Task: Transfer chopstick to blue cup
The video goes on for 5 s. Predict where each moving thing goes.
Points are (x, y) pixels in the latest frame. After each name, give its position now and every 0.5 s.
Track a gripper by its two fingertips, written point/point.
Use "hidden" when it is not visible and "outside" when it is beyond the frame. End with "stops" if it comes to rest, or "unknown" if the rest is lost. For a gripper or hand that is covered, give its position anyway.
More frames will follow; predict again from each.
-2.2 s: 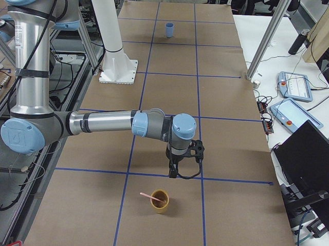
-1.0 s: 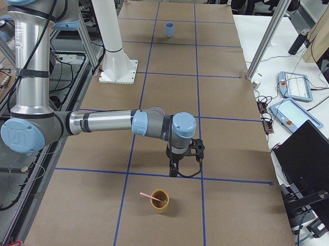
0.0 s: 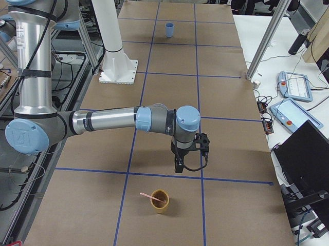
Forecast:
blue cup: (170, 30) (170, 30) (170, 30) (170, 30) (170, 30) (170, 30) (170, 30) (176, 35) (183, 42) (190, 48) (193, 59)
robot's left gripper: outside outside/(188, 3) (179, 6)/(179, 9) (172, 14)/(172, 17) (171, 18)/(171, 22) (172, 21)/(171, 25) (170, 24)/(170, 27) (171, 25)/(171, 25) (182, 25)/(182, 25) (190, 40)/(190, 40) (191, 55)/(191, 55)
robot's right gripper: (179, 151)/(180, 169) (181, 148)/(182, 166) (181, 148)/(181, 166) (181, 147)/(181, 166) (180, 146)/(180, 164) (180, 145)/(180, 163) (181, 142)/(181, 160) stops

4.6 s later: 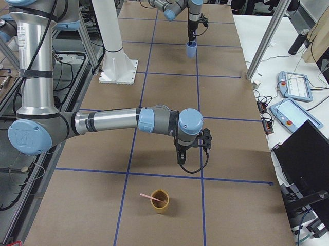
blue cup: (191, 49) (193, 62) (191, 67) stops
robot's left gripper: (190, 43)/(190, 44) (192, 57)/(192, 58) (191, 62)/(191, 62) (188, 63)/(188, 64) (189, 57)/(190, 62) (195, 45)/(199, 50) (195, 39)/(198, 44) stops
robot's right gripper: (180, 141)/(180, 159) (180, 141)/(180, 159) (179, 141)/(179, 159) (179, 142)/(179, 160) (178, 142)/(178, 160) (173, 153)/(173, 172) (159, 173)/(161, 193) (146, 186)/(147, 208) (145, 190)/(145, 208) (145, 191)/(146, 205) (145, 192)/(146, 203)

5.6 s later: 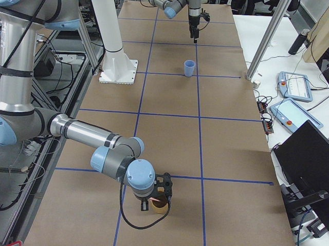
pink chopstick: (153, 199) (156, 194) (158, 190) (153, 190) (173, 159) (194, 125) (216, 91) (207, 76) (193, 63) (184, 54) (184, 54)
yellow cup: (160, 201) (163, 200) (167, 198) stops
robot's left gripper: (192, 38)/(195, 43) (192, 38)/(195, 43) (192, 38)/(195, 43) (191, 37)/(194, 41) (190, 36)/(193, 40) (197, 27)/(198, 32) (204, 15)/(204, 19) (210, 6)/(209, 10) stops
robot's right gripper: (145, 195)/(146, 199) (150, 190)/(150, 192) (148, 186)/(148, 188) (141, 184)/(141, 186) (151, 169)/(150, 171) (192, 130)/(192, 132) (210, 81)/(210, 82) (202, 49)/(202, 50) (183, 42)/(183, 43) (177, 46)/(177, 46) (177, 46)/(178, 46)

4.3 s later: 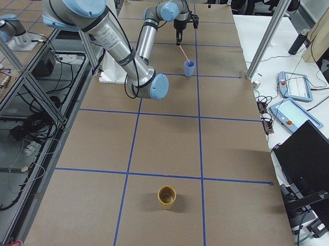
pink chopstick: (185, 54) (184, 54) (185, 56) (186, 58) (187, 60) (185, 62) stops
robot's left gripper: (210, 4)/(209, 8) (210, 5)/(209, 9) (210, 5)/(209, 10) (210, 6)/(209, 10) (210, 6)/(209, 10) (210, 5)/(209, 10) (210, 5)/(210, 9) (209, 4)/(208, 8) (206, 5)/(204, 9) (201, 3)/(199, 7) (194, 1)/(193, 5)
robot's right gripper: (178, 45)/(178, 46) (177, 45)/(177, 46) (178, 47)/(178, 48) (180, 50)/(180, 51) (181, 52)/(181, 53) (182, 53)/(183, 56) (187, 47)/(187, 56) (196, 63)/(195, 74) (206, 94)/(209, 105) (197, 122)/(199, 138) (189, 142)/(189, 159)

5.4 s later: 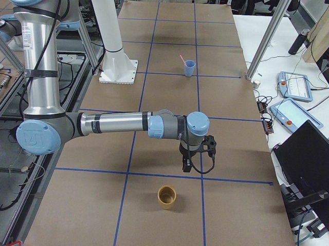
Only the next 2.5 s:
robot's right gripper: (183, 154)/(183, 172) (180, 160)/(180, 178) stops

